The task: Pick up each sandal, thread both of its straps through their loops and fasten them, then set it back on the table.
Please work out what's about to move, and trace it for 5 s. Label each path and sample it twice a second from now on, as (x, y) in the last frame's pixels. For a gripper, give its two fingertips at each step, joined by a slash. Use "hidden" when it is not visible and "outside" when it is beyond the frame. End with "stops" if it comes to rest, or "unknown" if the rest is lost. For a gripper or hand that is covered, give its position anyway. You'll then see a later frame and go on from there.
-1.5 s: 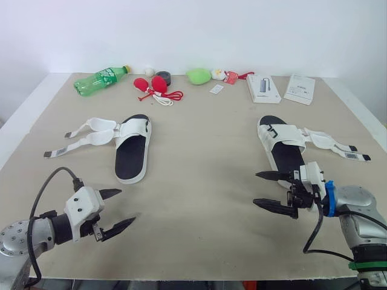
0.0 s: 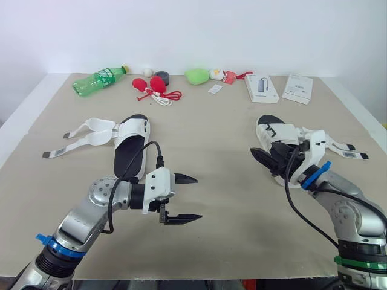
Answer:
white and black strap sandal: (286, 149) (280, 147) (273, 146) (261, 149) (231, 168) (226, 184) (224, 190) stops
left gripper: (198, 181)/(203, 216) (196, 173)/(203, 206) (193, 166)/(203, 196) (190, 160)/(202, 189) (183, 164)/(194, 193) (182, 169)/(190, 200) (184, 180)/(188, 200) (190, 194)/(190, 200) (190, 197)/(189, 200) stops
right gripper: (272, 144)/(250, 149) (266, 142)/(250, 146) (261, 141)/(249, 143) (253, 145)/(245, 147) (237, 168)/(228, 180) (236, 179)/(229, 202) (233, 174)/(229, 195) (225, 150)/(228, 156) (211, 147)/(214, 150) (204, 139)/(207, 142) (204, 129)/(206, 132)

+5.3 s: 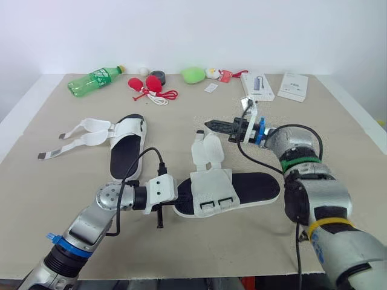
white and black strap sandal: (223, 187) (222, 187) (222, 191) (223, 192) (223, 192) (224, 192) (224, 191) (224, 190) (225, 190) (227, 192) (230, 197)
right gripper: (204, 123)/(206, 125) (211, 141)/(210, 144) (216, 197)/(214, 199) (221, 153)/(227, 185) (242, 209)/(256, 237) (224, 222)/(223, 247) (221, 205)/(220, 221) (218, 187)/(216, 194) (217, 181)/(216, 183) (221, 192)/(220, 193) (218, 198)/(217, 200)

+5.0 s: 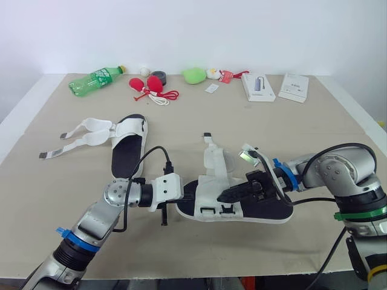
white and black strap sandal: (230, 197) (230, 198) (230, 198) (230, 198) (230, 198) (230, 198) (227, 192) (222, 183) stops
left gripper: (196, 196)/(195, 200) (197, 196)/(195, 200) (197, 197)/(195, 201) (197, 198)/(195, 201) (197, 198)/(195, 201) (196, 197)/(195, 201) (194, 193)/(193, 196) (191, 185)/(189, 188) stops
right gripper: (218, 198)/(217, 200) (219, 206)/(218, 208) (217, 189)/(216, 191) (215, 172)/(213, 173) (222, 192)/(220, 195) (239, 220)/(243, 232) (234, 226)/(235, 236) (218, 213)/(216, 217) (222, 228)/(221, 231) (230, 243)/(231, 252) (228, 208)/(237, 234)

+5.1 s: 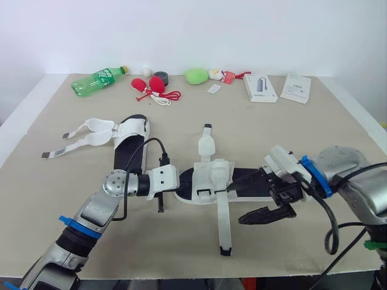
right gripper: (226, 189)/(238, 221) (222, 206)/(235, 225) (215, 214)/(229, 230) (213, 216)/(220, 223) (210, 186)/(212, 189) (211, 158)/(210, 161) (223, 156)/(215, 163) (221, 145)/(212, 161) (217, 137)/(215, 143) (216, 151)/(215, 153) (216, 152)/(216, 154)

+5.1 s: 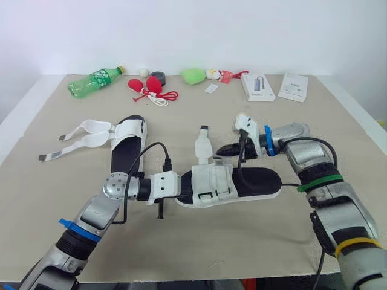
right gripper: (216, 151)/(216, 153) (205, 145)/(208, 146) (188, 136)/(192, 138) (183, 128)/(186, 130) (181, 118)/(183, 121) (191, 173)/(194, 177) (200, 184)/(213, 208) (197, 195)/(200, 216) (194, 206)/(187, 224) (182, 224)/(179, 229) (187, 213)/(186, 216)

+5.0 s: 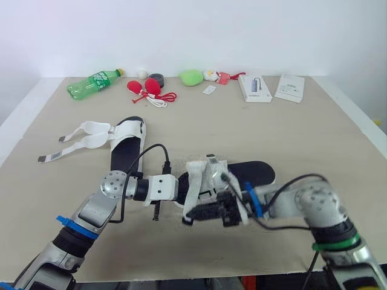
right gripper: (187, 213)/(186, 216) (194, 179)/(193, 182) (202, 184)/(201, 186) (205, 187)/(204, 189) (205, 185)/(204, 187) (206, 189)/(205, 191) (206, 193)/(205, 195) (198, 181)/(196, 184) (199, 175)/(198, 177) (198, 176)/(197, 178) (197, 180)/(196, 182)

